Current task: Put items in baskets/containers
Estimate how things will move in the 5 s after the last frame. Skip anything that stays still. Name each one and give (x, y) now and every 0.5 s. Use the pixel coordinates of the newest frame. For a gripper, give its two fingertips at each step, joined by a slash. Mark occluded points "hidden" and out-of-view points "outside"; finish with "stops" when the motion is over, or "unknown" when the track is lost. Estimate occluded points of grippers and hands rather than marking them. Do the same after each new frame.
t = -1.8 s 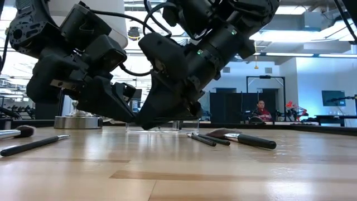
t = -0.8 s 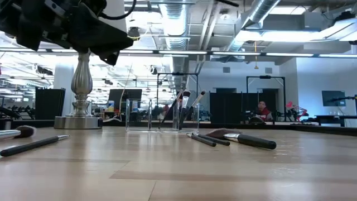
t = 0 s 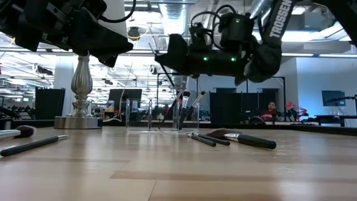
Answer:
thin angled makeup brush: (162, 65) (159, 96) (159, 109) (160, 112) stops
round fluffy makeup brush: (7, 134) (7, 134) (7, 134) (7, 134) (7, 134) (9, 134) (20, 134) (30, 134) (53, 122) (95, 92) (137, 62)
long fine-tipped black brush: (35, 145) (35, 145) (35, 145) (35, 145) (35, 145) (39, 145) (58, 144) (78, 144) (91, 144) (94, 144) (97, 144)
robot's left gripper: (132, 47)/(127, 42) (131, 48)/(127, 44) (131, 48)/(127, 44) (122, 56)/(116, 51) (32, 115)/outside outside (14, 144)/(6, 144) (55, 136)/(50, 136) (64, 137)/(59, 137) (70, 132)/(63, 132) (104, 60)/(95, 54)
robot's right gripper: (155, 60)/(155, 60) (146, 80)/(147, 80) (144, 69)/(149, 70) (175, 35)/(180, 42) (159, 62)/(165, 67) (150, 52)/(156, 58) (140, 31)/(145, 41) (80, 97)/(91, 102) (66, 137)/(79, 137) (75, 139)/(77, 139) (134, 90)/(136, 90)

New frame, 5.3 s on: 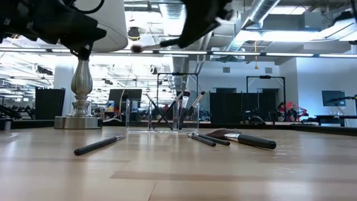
round fluffy makeup brush: (162, 44) (136, 7) (118, 26) (120, 28) (121, 29) (125, 37) (131, 86) (132, 99) (133, 105) stops
robot's left gripper: (106, 33)/(98, 25) (114, 31)/(109, 24) (118, 19)/(113, 13) (116, 11)/(111, 4) (115, 7)/(113, 4) (122, 24)/(122, 22) (135, 72)/(136, 72) (135, 82)/(137, 82) (134, 44)/(132, 40) (127, 39)/(122, 34) (127, 40)/(122, 35)
robot's right gripper: (181, 47)/(182, 47) (150, 23)/(151, 26) (125, 39)/(125, 42) (125, 35)/(125, 39) (125, 37)/(125, 45) (183, 54)/(187, 59) (196, 35)/(200, 39) (195, 35)/(199, 39) (169, 52)/(171, 58) (117, 112)/(114, 110) (112, 141)/(103, 136)

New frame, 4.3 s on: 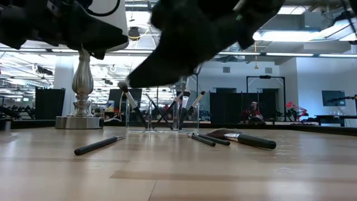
long fine-tipped black brush: (99, 145) (99, 145) (88, 142) (78, 140) (75, 139) (72, 138) (72, 140) (73, 140) (74, 140) stops
robot's left gripper: (127, 39)/(123, 34) (127, 40)/(122, 34) (127, 40)/(122, 35) (96, 59)/(85, 48) (73, 141)/(65, 135) (74, 139)/(66, 134) (72, 137)/(71, 136) (76, 137)/(71, 134) (77, 137)/(72, 134) (83, 137)/(80, 134) (84, 132)/(77, 127)
robot's right gripper: (128, 80)/(128, 86) (117, 134)/(109, 126) (118, 149)/(113, 146) (115, 155)/(114, 155) (105, 142)/(105, 142) (101, 128)/(101, 128) (101, 127)/(101, 127) (117, 94)/(116, 94) (107, 113)/(106, 114) (110, 151)/(110, 149) (104, 143)/(104, 142)

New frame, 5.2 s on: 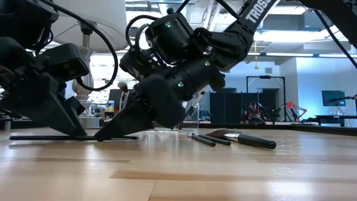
long fine-tipped black brush: (74, 138) (80, 130) (97, 100) (117, 66) (128, 45) (126, 43) (126, 39) (126, 37) (126, 37) (133, 43) (150, 59)
robot's left gripper: (84, 137)/(74, 133) (88, 135)/(84, 134) (87, 135)/(87, 135) (116, 106)/(116, 106) (129, 46)/(128, 46) (129, 46)/(129, 45) stops
robot's right gripper: (98, 137)/(98, 137) (100, 124)/(100, 124) (99, 122)/(100, 122) (155, 15)/(154, 18) (165, 38)/(166, 42) (133, 26)/(134, 31) (134, 43)/(135, 47) (134, 29)/(135, 33) (134, 32)/(134, 37) (135, 23)/(135, 25) (138, 42)/(138, 43)

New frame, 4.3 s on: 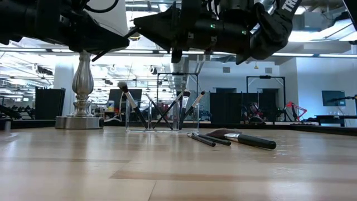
long fine-tipped black brush: (126, 37) (143, 53) (161, 69) (174, 87) (170, 105) stops
large powder brush: (242, 139) (242, 139) (242, 139) (242, 139) (242, 139) (242, 139) (242, 139) (242, 139) (247, 138) (219, 119) (211, 122)
robot's left gripper: (129, 42)/(128, 42) (129, 43)/(128, 42) (130, 45)/(129, 44) (130, 46)/(129, 44) (128, 51)/(127, 50) (128, 53)/(127, 50) (129, 55)/(128, 53) (130, 56)/(130, 54) stops
robot's right gripper: (134, 22)/(135, 27) (135, 26)/(135, 26) (170, 44)/(171, 44) (174, 77)/(174, 77) (158, 80)/(163, 81) (199, 58)/(205, 59) (267, 52)/(273, 51) (231, 104)/(241, 108) (225, 143)/(231, 143) (199, 60)/(200, 60) (181, 67)/(181, 67)

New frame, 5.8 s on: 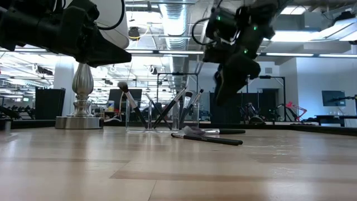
large powder brush: (214, 131) (214, 131) (204, 115) (194, 99) (183, 84) (173, 68) (163, 53) (158, 54) (155, 51) (152, 49) (150, 48)
black blending brush: (205, 140) (205, 140) (191, 144) (178, 148) (204, 159) (256, 175) (308, 190) stops
slim black eyeshadow brush: (210, 139) (210, 139) (198, 141) (187, 144) (182, 145) stops
robot's left gripper: (131, 59)/(131, 57) (131, 58)/(131, 56) (132, 58)/(132, 55) (125, 45)/(120, 37) (125, 53)/(119, 36) (129, 55)/(126, 42) (133, 57)/(131, 45) (135, 59)/(133, 48) (137, 57)/(135, 45) (140, 48)/(138, 40) (139, 47)/(138, 39)
robot's right gripper: (216, 107)/(213, 106) (225, 134)/(221, 133) (218, 144)/(218, 144) (207, 123)/(206, 123) (160, 65)/(162, 65) (153, 52)/(155, 52) (156, 54)/(157, 53) (151, 56)/(152, 55) (143, 47)/(144, 47) (143, 49)/(144, 49) (142, 46)/(144, 46)

